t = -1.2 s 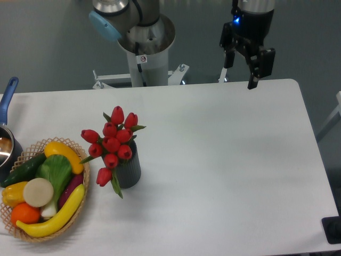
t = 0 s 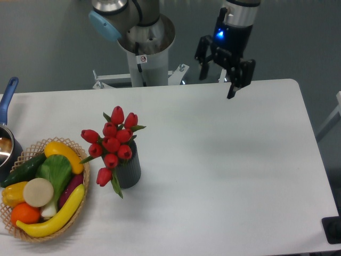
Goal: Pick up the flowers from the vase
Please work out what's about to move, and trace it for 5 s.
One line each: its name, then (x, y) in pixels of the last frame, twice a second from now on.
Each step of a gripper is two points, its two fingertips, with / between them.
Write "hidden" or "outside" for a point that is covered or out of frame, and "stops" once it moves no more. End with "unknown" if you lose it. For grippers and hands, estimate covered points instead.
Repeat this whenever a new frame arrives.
red tulip bouquet: (113, 145) (113, 145) (113, 145) (113, 145) (113, 145) (113, 145) (113, 145) (113, 145) (114, 145) (115, 144) (123, 134)
gripper: (227, 97)/(201, 80) (204, 109)/(176, 92) (185, 119)/(159, 101) (159, 137)/(137, 116) (146, 146)/(125, 124) (138, 151)/(118, 127) (132, 156)/(112, 132) (127, 161)/(108, 135) (121, 159)/(109, 143) (118, 156)/(111, 146) (121, 149)/(112, 139)

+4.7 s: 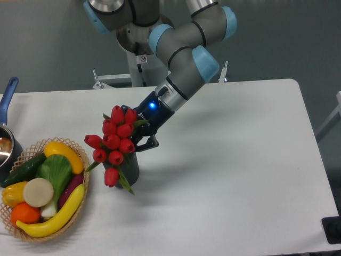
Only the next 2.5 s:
red tulip bouquet: (115, 144) (128, 128) (140, 113) (152, 97) (192, 86) (230, 94)
gripper: (118, 155)/(111, 145) (120, 145)/(110, 134) (125, 132)/(114, 122) (142, 118)/(129, 107) (178, 107)/(164, 96) (221, 122)/(206, 114)

